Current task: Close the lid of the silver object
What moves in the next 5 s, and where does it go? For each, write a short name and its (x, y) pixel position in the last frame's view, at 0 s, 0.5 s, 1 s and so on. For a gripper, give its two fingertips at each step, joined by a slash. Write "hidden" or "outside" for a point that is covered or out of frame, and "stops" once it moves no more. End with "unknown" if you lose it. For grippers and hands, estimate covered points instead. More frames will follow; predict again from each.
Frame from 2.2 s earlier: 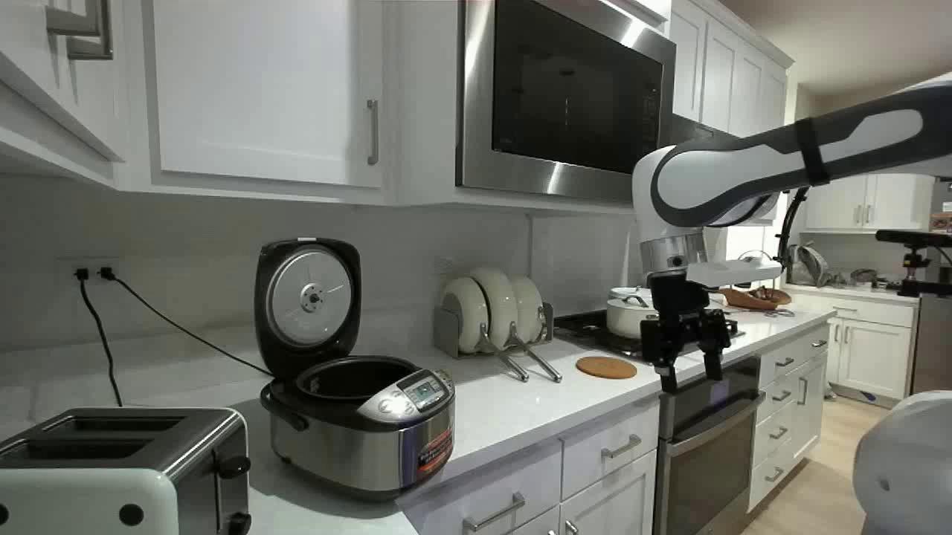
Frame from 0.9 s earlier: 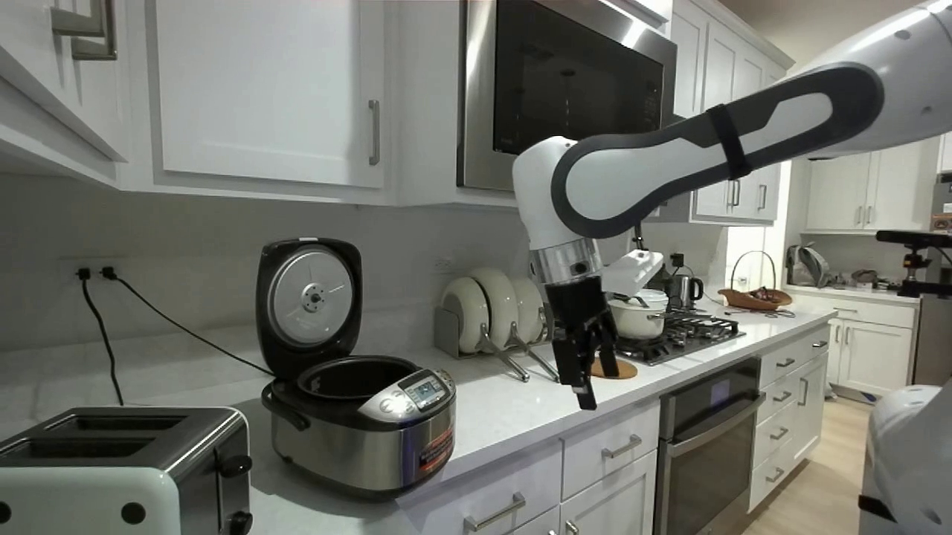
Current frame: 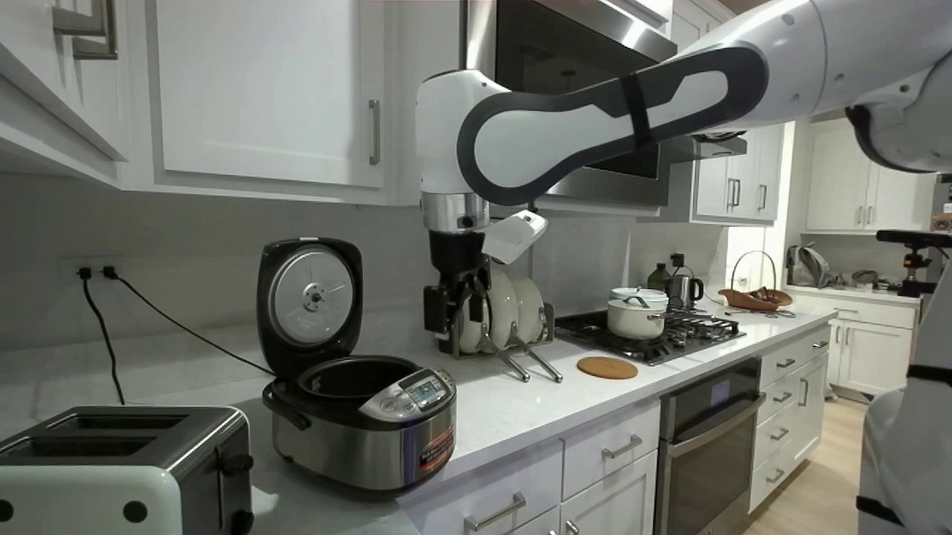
gripper: (472, 321)/(446, 349) (423, 270)/(391, 293) (390, 230)/(374, 240) (355, 205)/(354, 205) (330, 201)/(330, 201) (309, 190)/(308, 190) (303, 212)/(302, 212) (301, 237)/(301, 237) stops

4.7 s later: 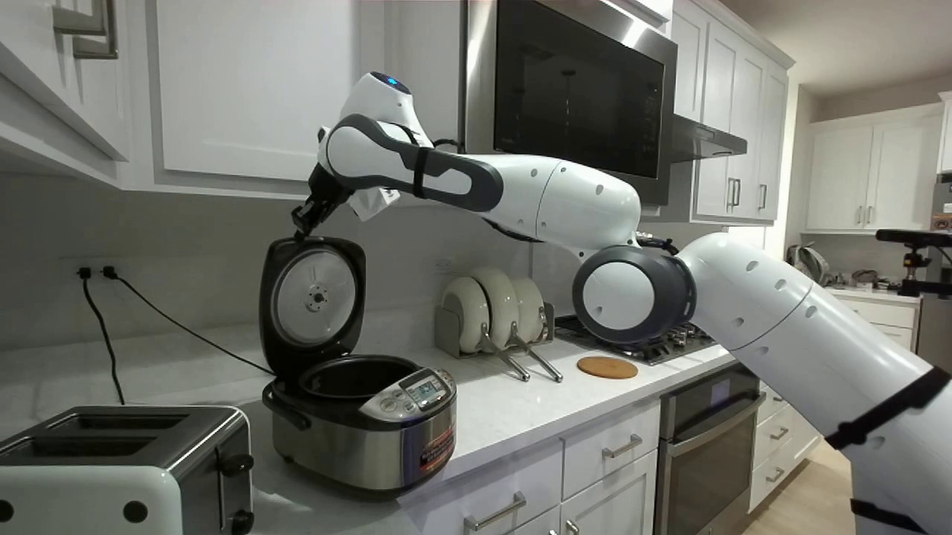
black rice cooker lid: (312, 303) (314, 303) (318, 303) (326, 308) (336, 316) (343, 334) (350, 352) (350, 356) (350, 361) (351, 366) (352, 371)
gripper: (301, 238)/(300, 238) (304, 239)/(304, 239) (307, 245)/(307, 246) (318, 256)/(318, 257) (340, 272)/(339, 272) (367, 312)/(367, 313) (372, 327)/(372, 328) (373, 332)/(373, 332) (376, 343)/(376, 343) (379, 354)/(378, 354) (379, 358)/(379, 358)

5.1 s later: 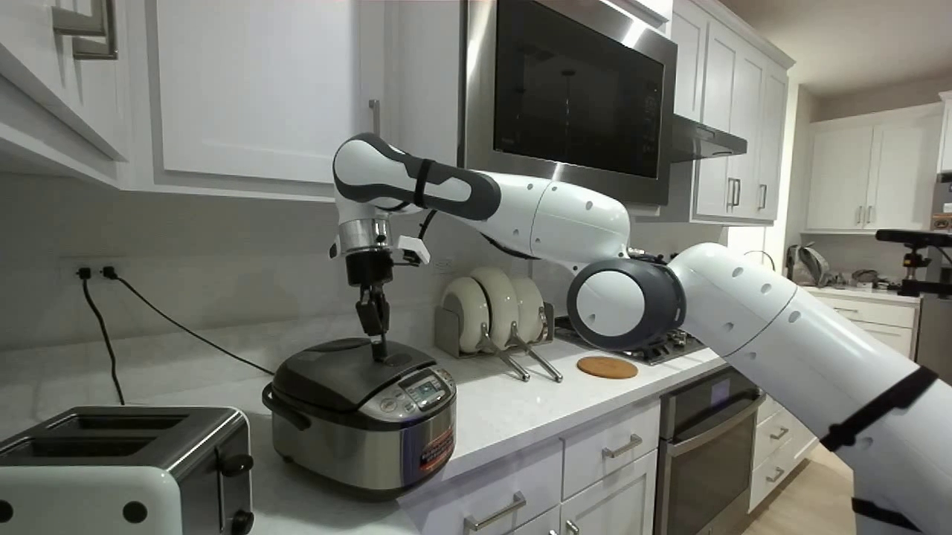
gripper: (379, 358)/(379, 358) (380, 358)/(380, 359) (379, 360)/(379, 360) (370, 359)/(370, 359) (361, 358)/(361, 358) stops

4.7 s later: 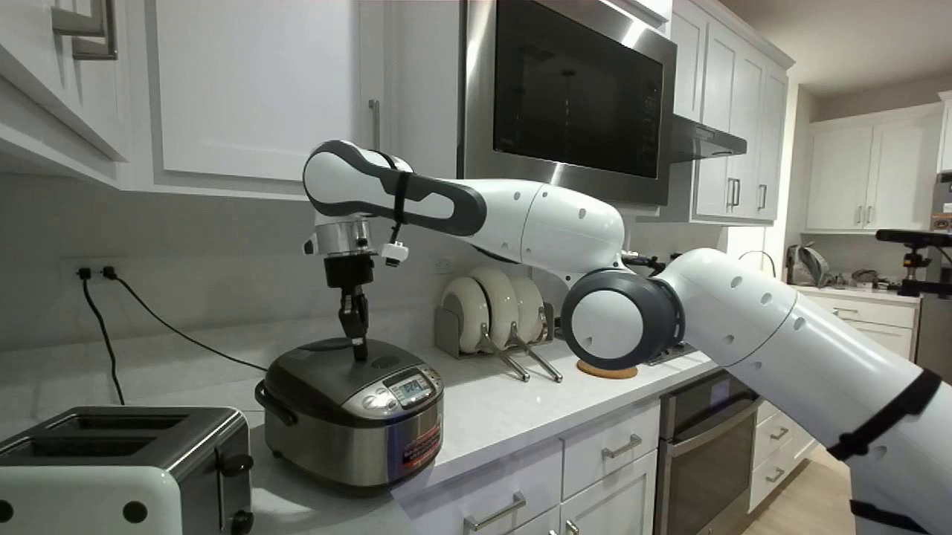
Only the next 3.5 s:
gripper: (361, 358)/(360, 358) (360, 358)/(360, 358) (360, 356)/(358, 358) (363, 362)/(354, 375) (363, 354)/(351, 373) (365, 341)/(353, 359) (368, 324)/(358, 341) (369, 313)/(358, 329)

